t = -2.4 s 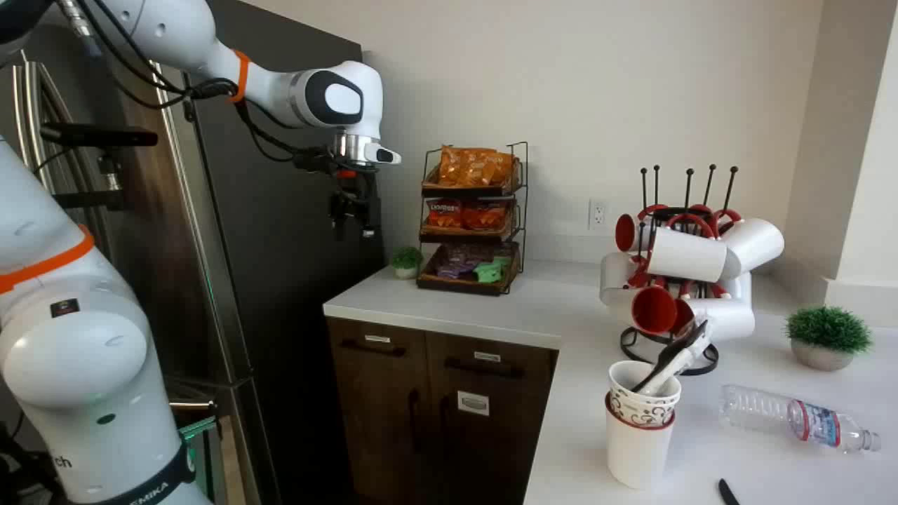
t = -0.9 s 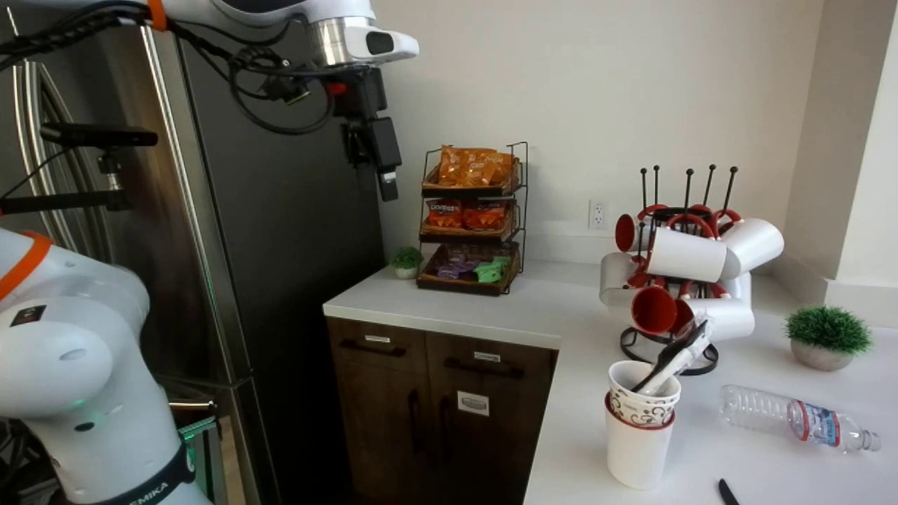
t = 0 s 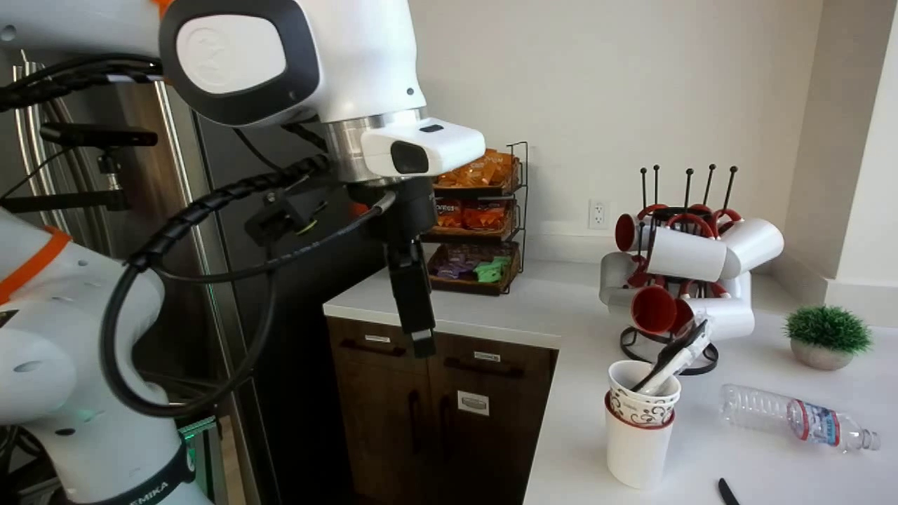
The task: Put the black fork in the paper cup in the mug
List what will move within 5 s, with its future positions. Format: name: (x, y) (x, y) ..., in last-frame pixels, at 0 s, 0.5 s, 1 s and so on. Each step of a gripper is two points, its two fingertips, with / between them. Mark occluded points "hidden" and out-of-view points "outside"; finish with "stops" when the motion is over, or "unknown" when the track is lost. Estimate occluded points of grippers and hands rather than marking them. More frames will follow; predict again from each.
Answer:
gripper: (427, 354)/(419, 310) (435, 354)/(425, 310) (534, 388)/(506, 344) (618, 485)/(563, 422) outside/(575, 465) outside/(584, 466) outside outside outside outside outside

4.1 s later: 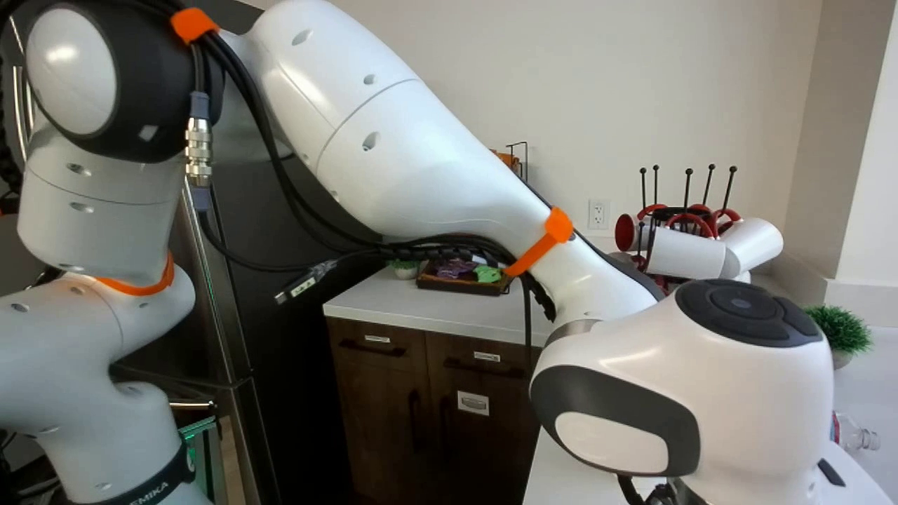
gripper: outside outside outside outside (734, 434)/(726, 431) (734, 292)/(726, 291) (648, 340)/(642, 337) (658, 333)/(652, 330) (651, 313)/(645, 311) (650, 314)/(644, 313) (652, 335)/(646, 334)

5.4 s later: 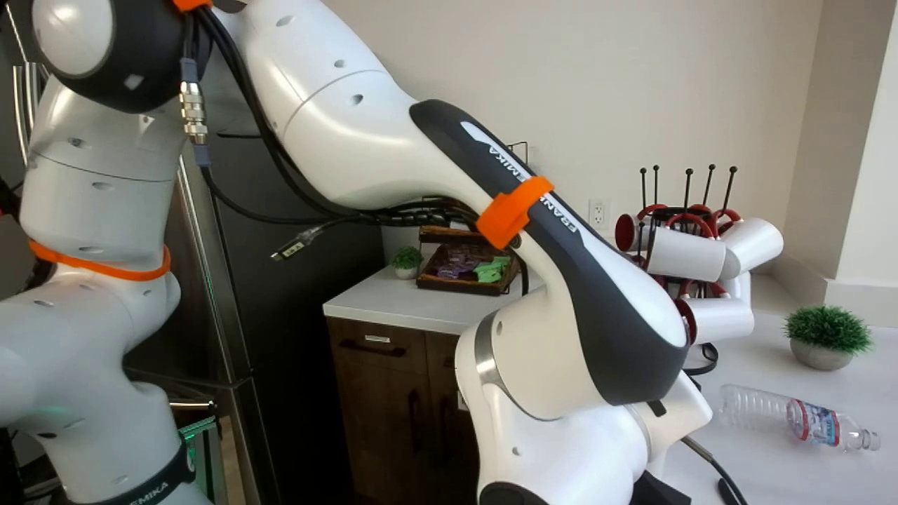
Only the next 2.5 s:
gripper: (652, 355)/(646, 353) (657, 368)/(643, 364) (690, 347)/(633, 336) (679, 339)/(604, 326) (673, 357)/(597, 343) (654, 351)/(586, 350)

